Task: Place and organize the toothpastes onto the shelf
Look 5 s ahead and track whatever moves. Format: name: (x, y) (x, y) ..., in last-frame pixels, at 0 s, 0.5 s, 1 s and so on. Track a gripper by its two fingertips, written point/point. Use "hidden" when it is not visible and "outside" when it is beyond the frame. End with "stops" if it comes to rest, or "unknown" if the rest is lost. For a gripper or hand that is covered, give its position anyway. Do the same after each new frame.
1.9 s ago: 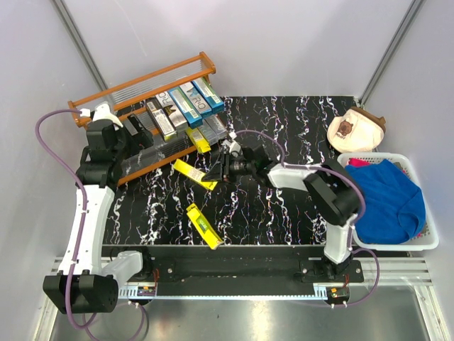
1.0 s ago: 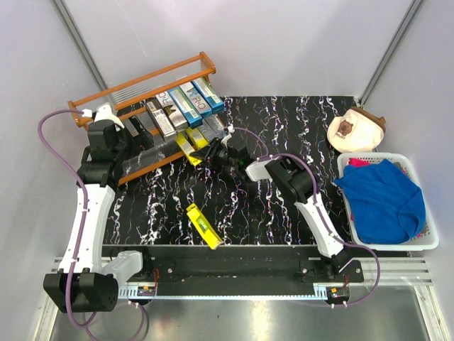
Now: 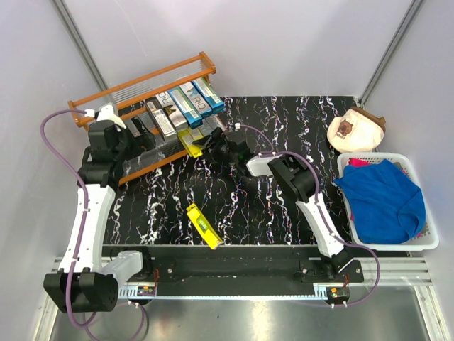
yellow toothpaste box: (204, 226) (204, 226) (204, 226) (204, 226) hidden hidden hidden (201, 155) (200, 150) (197, 146) (183, 138)
robot's left gripper: (131, 146)/(154, 136) (134, 145)/(157, 135) (138, 144)/(160, 135) (141, 147)/(162, 137) (141, 147)/(162, 137) (142, 148)/(163, 138) (167, 146)/(186, 140) (196, 141)/(212, 136) (205, 138)/(211, 136) (198, 132)/(200, 130) (170, 123)/(170, 120)
robot's right gripper: (194, 144)/(202, 156) (207, 160)/(220, 170) (206, 196)/(226, 190) (205, 239)/(219, 223) (206, 246)/(214, 235) (209, 238)/(215, 230) (215, 186)/(223, 181) (210, 177)/(218, 172) (208, 173)/(217, 167) (202, 166)/(222, 156) (210, 140)/(228, 139)

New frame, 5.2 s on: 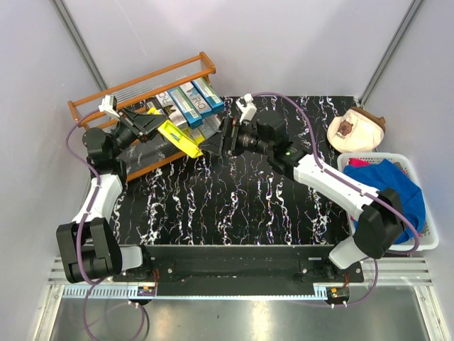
yellow toothpaste box: (175, 134) (174, 133) (173, 132) (176, 137) (184, 152) (186, 168) (179, 162) (178, 150) (177, 145) stops
robot's left gripper: (168, 118)/(167, 115) (168, 117)/(167, 114) (168, 117)/(167, 114) (170, 123)/(167, 114) (143, 132)/(158, 121) (124, 145)/(145, 133) (124, 146)/(146, 135) (125, 148)/(147, 136) (125, 148)/(147, 137) (126, 149)/(148, 138) (134, 146)/(156, 138)
robot's right gripper: (200, 146)/(214, 145) (192, 150)/(202, 150) (188, 153)/(192, 153) (191, 156)/(194, 156) (200, 174)/(204, 174) (201, 186)/(205, 187) (187, 176)/(191, 179) (183, 161)/(185, 165) (179, 155)/(182, 160) (186, 156)/(196, 168) (219, 167)/(237, 172)

